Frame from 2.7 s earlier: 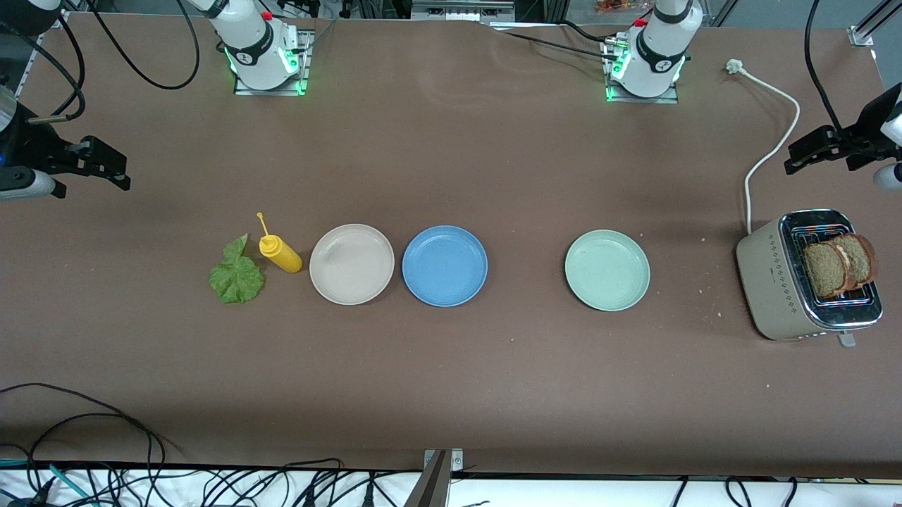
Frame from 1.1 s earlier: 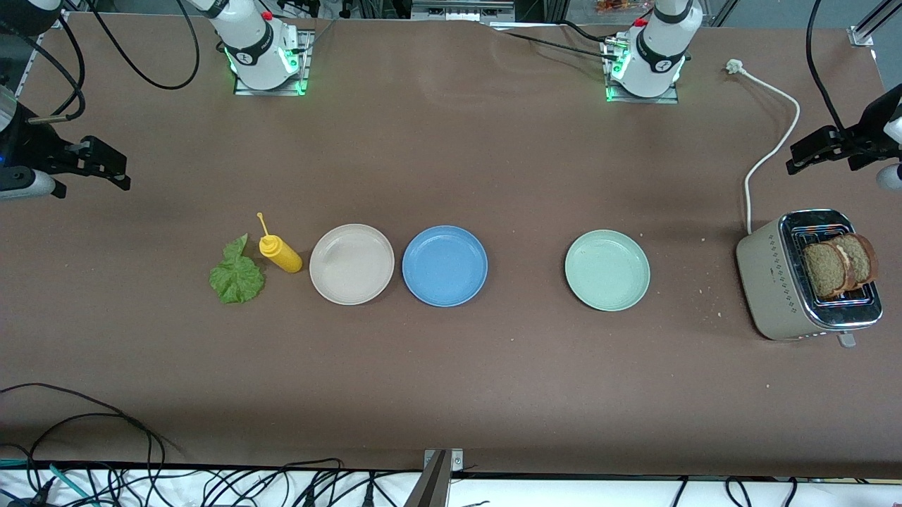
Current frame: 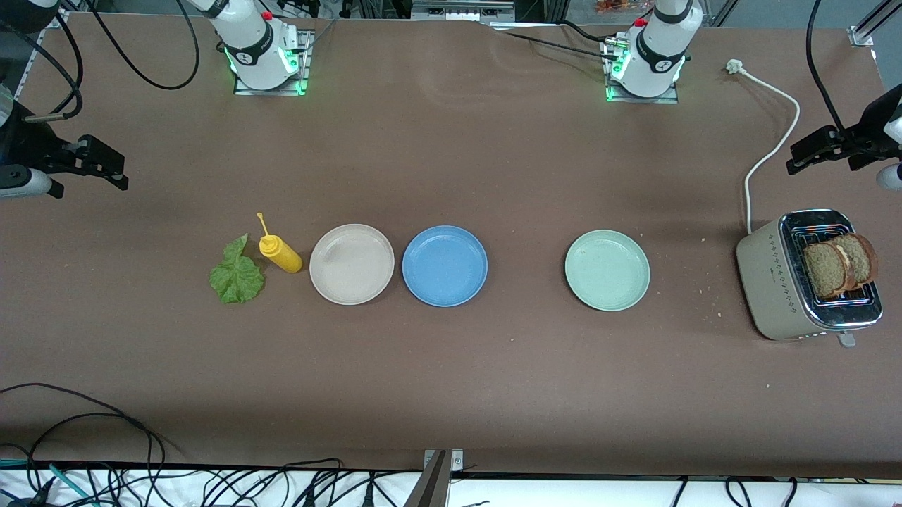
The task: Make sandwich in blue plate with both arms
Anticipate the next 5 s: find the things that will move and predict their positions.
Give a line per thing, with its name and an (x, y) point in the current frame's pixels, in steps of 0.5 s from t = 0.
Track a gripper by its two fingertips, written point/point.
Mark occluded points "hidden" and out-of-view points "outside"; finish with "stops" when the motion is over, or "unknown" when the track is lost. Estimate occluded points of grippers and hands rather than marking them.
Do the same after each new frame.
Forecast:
robot's left gripper: (791, 168)/(848, 165) (791, 168)/(848, 165) (791, 168)/(848, 165) (791, 168)/(848, 165) (791, 168)/(848, 165) (788, 171)/(844, 168) (786, 191)/(843, 186) (801, 223)/(852, 214) (796, 252)/(844, 244) (802, 256)/(849, 251) (807, 263)/(853, 258)
robot's right gripper: (64, 193)/(123, 186) (63, 193)/(123, 186) (64, 193)/(123, 186) (63, 193)/(123, 186) (67, 194)/(126, 187) (82, 205)/(138, 197) (150, 249)/(194, 235) (189, 274)/(226, 257) (215, 278)/(249, 262) (225, 279)/(239, 272) (225, 281)/(232, 278)

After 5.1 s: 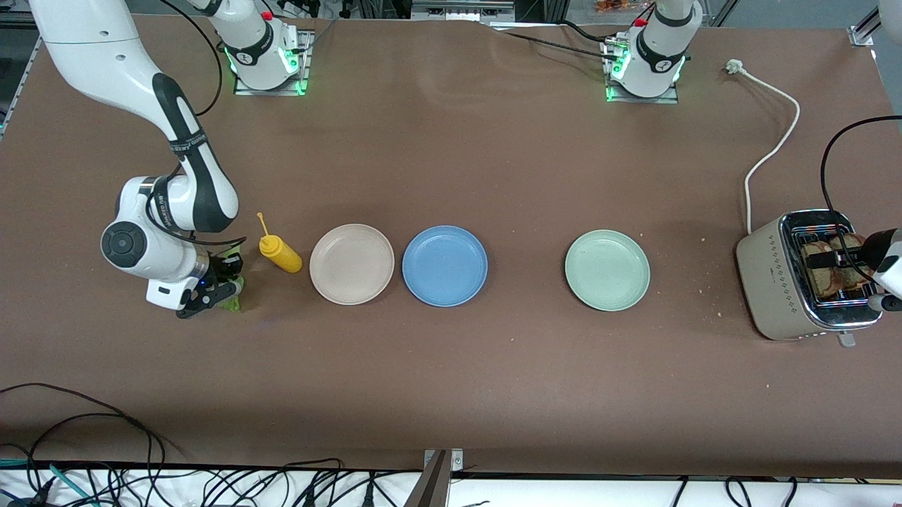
slice of brown bread: (820, 269) (819, 269) (821, 268) (831, 262) (830, 251) (764, 254) (659, 248) (528, 260) (453, 272) (435, 264) (436, 264)
robot's left gripper: (810, 262)/(856, 258) (809, 263)/(854, 259) (816, 264)/(829, 263) (831, 260)/(838, 260) (862, 234)/(868, 234) (821, 242)/(826, 242) (686, 236)/(690, 237) (536, 250)/(539, 250) (462, 266)/(465, 265) (443, 255)/(446, 255) (444, 253)/(447, 253)

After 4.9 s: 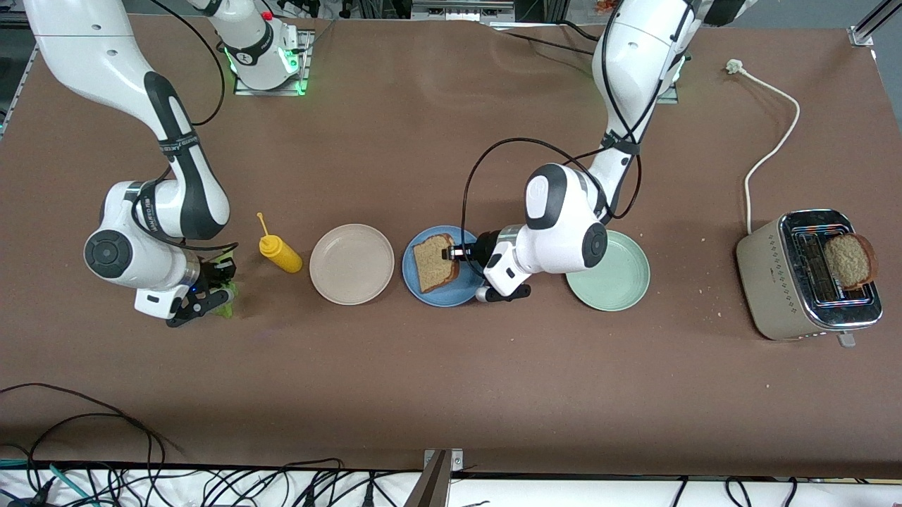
green lettuce leaf: (223, 284) (223, 284) (223, 284) (223, 281) (234, 273) (310, 256) (407, 247) (441, 261) (430, 273) stops
slice of brown bread: (435, 263) (442, 268) (457, 277) stops
robot's left gripper: (443, 253)/(446, 253) (453, 260)/(456, 259) (480, 277)/(502, 274) (472, 272)/(501, 269) (572, 284)/(607, 282) (663, 270)/(703, 270) (753, 233)/(808, 238) (764, 204)/(822, 204) (759, 190)/(815, 189) (757, 186)/(813, 184) (767, 186)/(823, 183)
robot's right gripper: (219, 284)/(226, 281) (219, 284)/(226, 281) (219, 284)/(226, 281) (218, 282)/(225, 279) (231, 270)/(239, 267) (305, 249)/(314, 248) (403, 247)/(411, 248) (427, 257)/(442, 261) (412, 254)/(449, 265) (343, 246)/(388, 251) (245, 204)/(298, 199)

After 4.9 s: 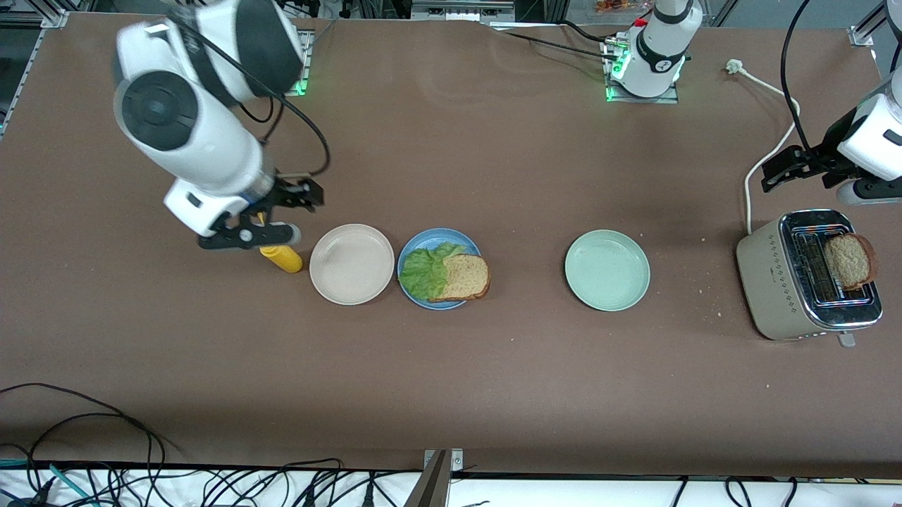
robot's left gripper: (766, 186)/(822, 183) (782, 184)/(840, 179) stops
robot's right gripper: (257, 211)/(309, 208) (169, 184)/(220, 177) (134, 138)/(188, 132) (155, 148)/(207, 141) (148, 144)/(201, 137) (122, 154)/(176, 151) (112, 159)/(166, 156) (109, 184)/(164, 182) (123, 219)/(170, 205) (163, 255)/(181, 221) (221, 275)/(224, 238)

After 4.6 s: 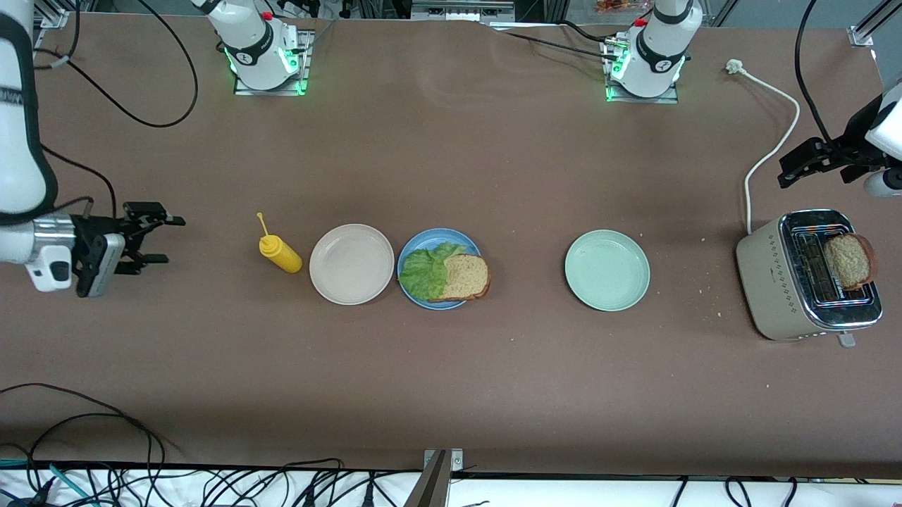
yellow mustard bottle: (280, 252) (280, 252) (280, 252) (280, 252) (281, 253) (279, 255) (268, 267) (283, 283) (296, 280) (305, 270) (311, 262)
robot's right gripper: (169, 258)/(184, 223) (227, 275)/(228, 238) (251, 272)/(246, 233) (269, 271)/(261, 234) (284, 270)/(276, 237) (286, 256)/(285, 249) (271, 270)/(271, 264) (284, 286)/(285, 280) (306, 289)/(307, 283) (324, 274)/(324, 268) (340, 259)/(339, 253)

